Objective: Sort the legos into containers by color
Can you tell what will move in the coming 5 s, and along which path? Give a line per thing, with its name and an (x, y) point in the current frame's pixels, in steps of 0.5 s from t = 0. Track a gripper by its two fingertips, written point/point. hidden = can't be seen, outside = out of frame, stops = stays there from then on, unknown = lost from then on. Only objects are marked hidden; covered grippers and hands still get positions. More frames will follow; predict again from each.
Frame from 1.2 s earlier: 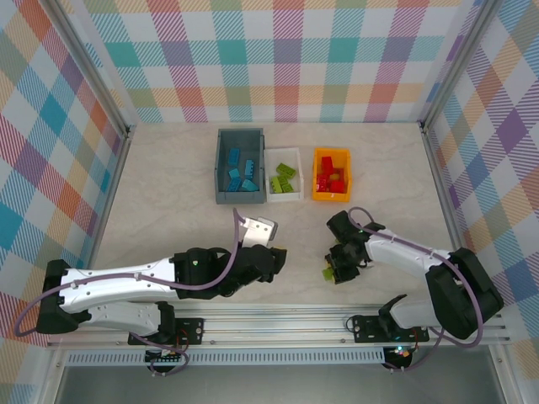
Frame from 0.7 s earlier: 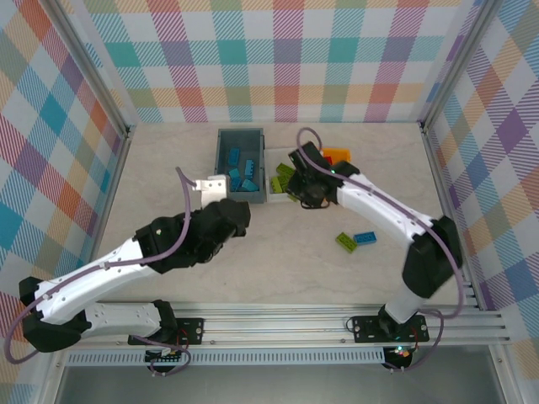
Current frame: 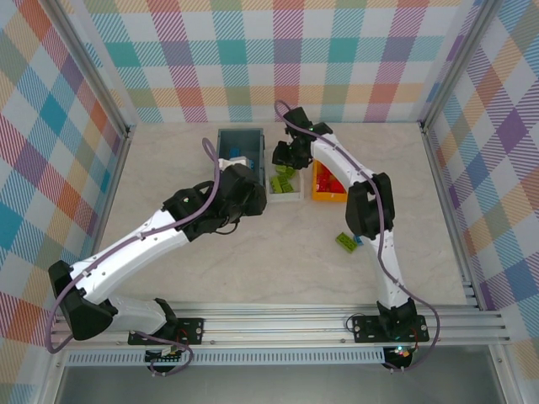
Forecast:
blue lego brick: (365, 238) (365, 238) hidden hidden hidden hidden hidden (248, 173) (246, 170) (245, 167) hidden
robot's left gripper: (246, 195)/(259, 194) (258, 198)/(270, 198) (323, 201)/(340, 208) (358, 220)/(373, 235) (356, 229)/(369, 245) (359, 235)/(366, 244) (322, 190)/(333, 195) (237, 164)/(248, 163) (236, 157)/(246, 156) (233, 160)/(247, 159) (230, 152)/(246, 150)
robot's right gripper: (276, 163)/(286, 165) (273, 165)/(287, 168) (355, 159)/(376, 167) (396, 197)/(420, 207) (389, 198)/(413, 208) (387, 200)/(410, 209) (360, 187)/(379, 191) (298, 207)/(317, 205) (259, 208)/(276, 203) (237, 213)/(255, 204) (270, 200)/(291, 196)

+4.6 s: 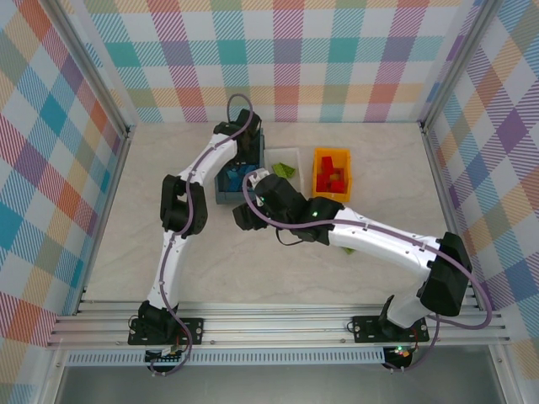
lime green lego brick: (346, 242) (346, 242) (346, 242) (346, 242) (348, 239) (291, 194) (292, 190) (293, 186) stops
robot's left gripper: (231, 161)/(248, 160) (228, 144)/(245, 142) (276, 230)/(295, 235) (284, 248)/(303, 254) (272, 238)/(291, 243) (228, 207)/(249, 206) (234, 204)/(255, 204) (237, 206)/(257, 206) (166, 210)/(194, 192) (150, 230)/(180, 217) (165, 205)/(194, 200)
robot's right gripper: (237, 212)/(256, 203) (298, 199)/(320, 201) (325, 229)/(349, 232) (337, 244)/(358, 241) (342, 237)/(351, 236) (287, 190)/(296, 188) (286, 176)/(295, 174) (284, 170)/(298, 167) (338, 170)/(373, 176) (366, 208)/(398, 213) (363, 196)/(391, 199)

